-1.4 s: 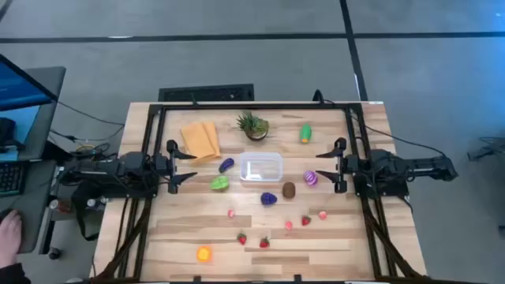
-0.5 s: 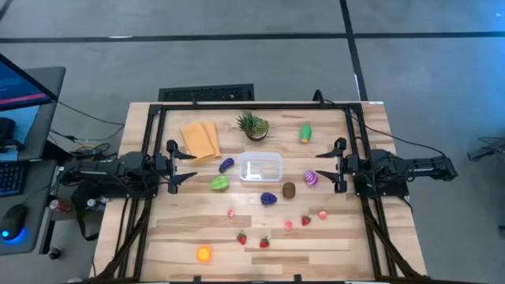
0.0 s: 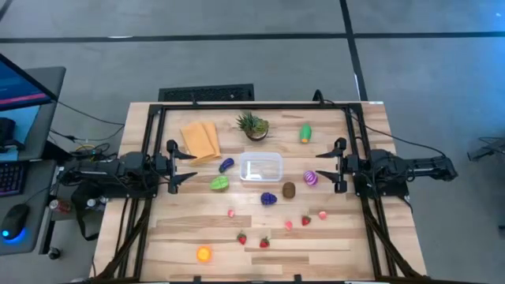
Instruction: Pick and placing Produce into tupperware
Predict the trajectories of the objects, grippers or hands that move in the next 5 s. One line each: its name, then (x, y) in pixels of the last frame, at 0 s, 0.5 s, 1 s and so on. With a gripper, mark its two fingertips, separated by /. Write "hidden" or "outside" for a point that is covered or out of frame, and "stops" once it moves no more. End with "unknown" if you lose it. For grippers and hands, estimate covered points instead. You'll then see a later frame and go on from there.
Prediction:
robot's left gripper: (198, 158)/(198, 172) (198, 158)/(198, 172) (198, 158)/(198, 172) (198, 158)/(198, 172) (198, 158)/(197, 171) (195, 150)/(198, 162) (193, 145)/(197, 158) (194, 148)/(198, 160) (200, 162)/(200, 175) (204, 169)/(203, 181) (204, 168)/(204, 180)
robot's right gripper: (315, 171)/(315, 157) (315, 171)/(315, 157) (315, 171)/(315, 157) (315, 171)/(315, 157) (317, 168)/(317, 155) (316, 166)/(316, 153) (320, 161)/(321, 148) (319, 162)/(321, 148) (316, 169)/(315, 156) (311, 178)/(310, 165) (307, 176)/(309, 164)

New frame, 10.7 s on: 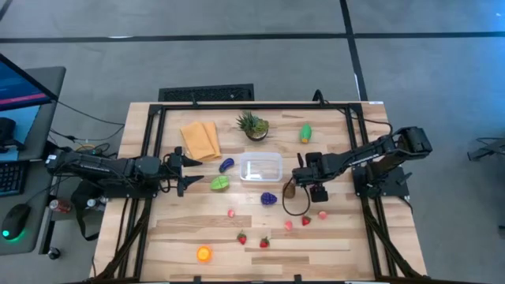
purple striped toy onion: hidden hidden hidden hidden hidden (296, 169) (283, 167) (270, 163) (258, 158) (252, 158) (251, 159)
robot's right gripper: (313, 187)/(311, 172) (313, 186)/(311, 173) (312, 185)/(311, 173) (311, 185)/(311, 172) (308, 182)/(309, 170) (294, 178)/(294, 164) (284, 175)/(284, 161) (269, 173)/(269, 159) (256, 163)/(257, 150) (247, 166)/(249, 153) (248, 168)/(249, 155)

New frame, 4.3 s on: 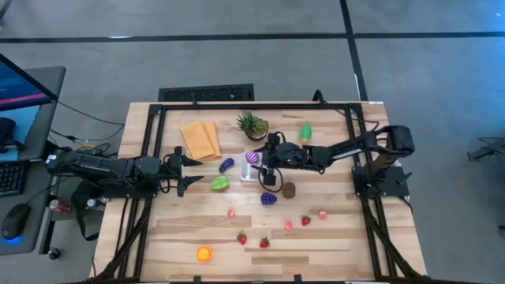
purple striped toy onion: (252, 158) (252, 159) (251, 160) (250, 160) (250, 160) (250, 164) (250, 167) stops
robot's left gripper: (203, 164)/(204, 176) (203, 164)/(204, 176) (203, 164)/(204, 176) (203, 164)/(204, 176) (203, 164)/(204, 176) (203, 164)/(204, 176) (203, 164)/(204, 176) (203, 165)/(204, 177) (203, 165)/(204, 178) (204, 174)/(202, 187) (204, 181)/(201, 194)
robot's right gripper: (251, 165)/(252, 152) (247, 168)/(248, 155) (249, 170)/(250, 157) (249, 169)/(251, 156) (248, 168)/(250, 156) (248, 170)/(250, 157) (247, 172)/(250, 155) (254, 176)/(255, 158) (285, 188)/(285, 170) (303, 202)/(304, 184) (310, 198)/(314, 180)

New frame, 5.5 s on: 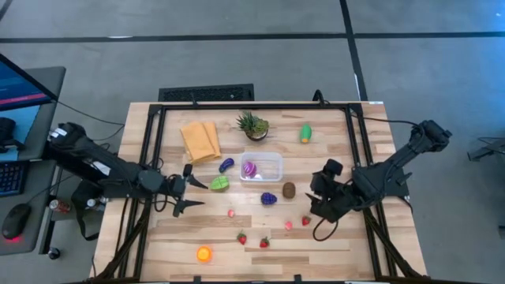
small pink toy fruit: (231, 213) (231, 213) (231, 213) (231, 213) (231, 213) (231, 213) (231, 213) (234, 214) (243, 208) hidden hidden
robot's left gripper: (209, 189)/(206, 203) (225, 198)/(223, 212) (236, 208)/(234, 221) (236, 208)/(234, 221) (234, 206)/(233, 219) (234, 208)/(233, 216) (234, 210)/(233, 217) (236, 212)/(235, 217) (246, 206)/(245, 211) (256, 190)/(256, 195) (260, 170)/(260, 176)

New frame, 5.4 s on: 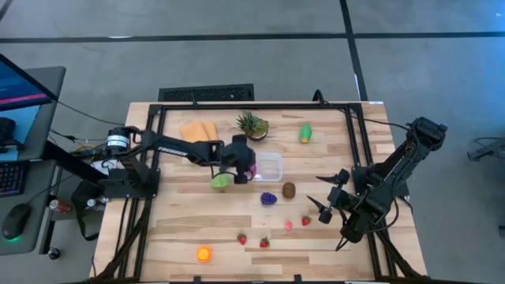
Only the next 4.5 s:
robot's left gripper: (254, 157)/(254, 162) (251, 155)/(251, 160) (250, 154)/(250, 162) (245, 149)/(246, 159) (227, 163)/(228, 172) (225, 166)/(226, 176) (215, 171)/(217, 181) (213, 183)/(213, 193) stops
robot's right gripper: (307, 195)/(315, 178) (307, 195)/(316, 178) (307, 196)/(316, 178) (308, 196)/(316, 178) (308, 196)/(316, 178) (308, 194)/(317, 177) (308, 194)/(317, 177) (308, 201)/(315, 183) (311, 218)/(315, 200) (318, 222)/(323, 207)

